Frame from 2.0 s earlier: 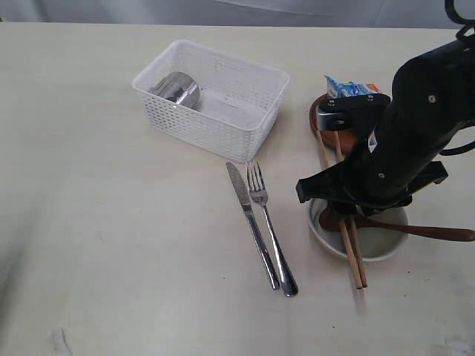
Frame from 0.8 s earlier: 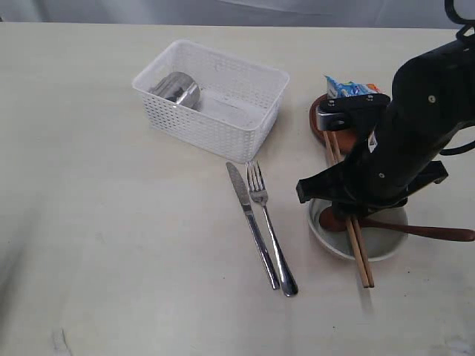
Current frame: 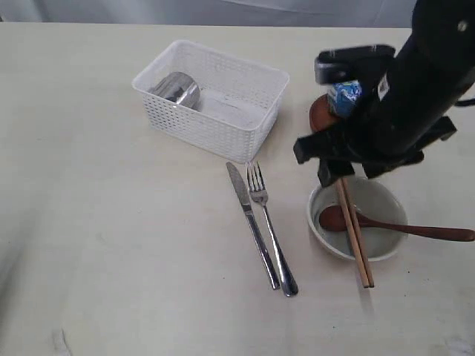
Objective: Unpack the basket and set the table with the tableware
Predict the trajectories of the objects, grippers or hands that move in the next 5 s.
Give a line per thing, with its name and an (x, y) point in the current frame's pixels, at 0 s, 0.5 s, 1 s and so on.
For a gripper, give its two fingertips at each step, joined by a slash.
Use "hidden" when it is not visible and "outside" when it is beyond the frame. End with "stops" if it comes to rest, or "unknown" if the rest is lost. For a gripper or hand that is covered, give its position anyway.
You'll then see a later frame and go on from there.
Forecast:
stainless steel cup: (174, 93) (174, 93) (174, 93) (174, 93) (174, 92) (179, 92) (182, 76) (201, 26) (263, 52) (288, 63) (286, 60)
robot's right gripper: (322, 181)/(367, 174) (204, 82)/(249, 73) (141, 60)/(182, 69) (161, 72)/(196, 83) (149, 83)/(193, 99) (155, 98)/(193, 112) (155, 73)/(197, 80) (173, 23)/(223, 22) (231, 62)/(283, 52) (257, 77)/(308, 58) (253, 78)/(304, 60)

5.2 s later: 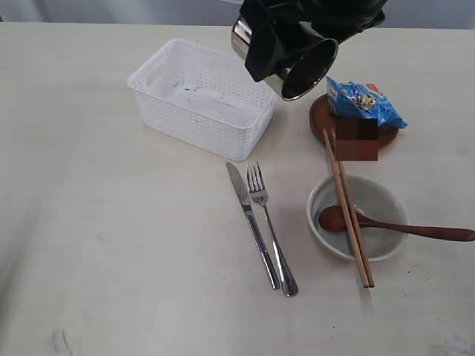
stainless steel cup: (285, 58) (330, 94) (314, 111) (260, 112) (240, 82) (260, 96) (250, 110) (251, 115) (259, 105) (253, 102) (245, 107)
white plastic basket: (206, 99) (206, 99) (206, 99) (171, 87) (144, 79) stops
robot's left gripper: outside outside outside outside (28, 105)/(28, 105) (152, 48)/(152, 48) (223, 49)/(223, 49) (233, 87)/(233, 87) (233, 104)/(233, 104) (224, 79)/(224, 79) (232, 100)/(232, 100)
robot's right gripper: (253, 73)/(305, 55) (298, 108)/(348, 83) (287, 121)/(331, 112) (238, 120)/(278, 115) (210, 91)/(250, 79) (242, 119)/(277, 94) (227, 136)/(257, 106) (232, 141)/(261, 109) (241, 121)/(272, 89) (239, 122)/(271, 91) (230, 128)/(264, 99)

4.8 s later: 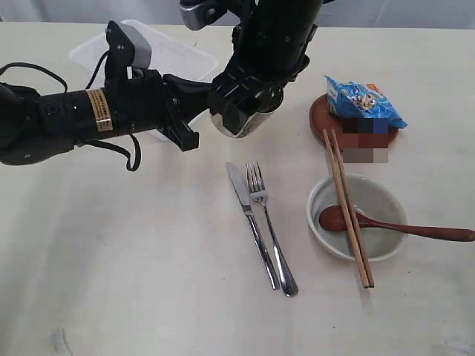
stainless steel cup: (247, 108) (242, 106) (239, 88) (225, 74) (222, 89) (243, 88) (268, 93) (276, 112) (277, 117) stops
robot's left gripper: (231, 96)/(231, 96) (234, 106)/(234, 106) (234, 108)/(234, 108) (221, 98)/(221, 98) (223, 79)/(223, 79) (218, 72)/(218, 72) (221, 76)/(221, 76) (221, 83)/(221, 83) (222, 85)/(222, 85) (222, 88)/(222, 88) (193, 45)/(193, 45)
robot's right gripper: (230, 128)/(263, 98) (228, 125)/(261, 96) (222, 103)/(256, 73) (213, 103)/(246, 72) (212, 115)/(245, 84) (226, 108)/(261, 81) (263, 129)/(295, 104) (270, 141)/(300, 116) (263, 144)/(298, 119) (257, 121)/(298, 94) outside

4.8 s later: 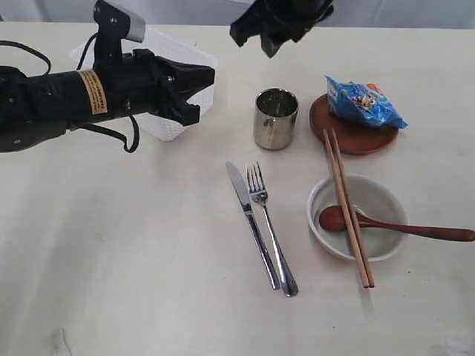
robot's left gripper: (221, 80)/(221, 80) outside outside outside outside outside outside outside outside outside outside
robot's right gripper: (265, 58)/(293, 42) outside outside stops

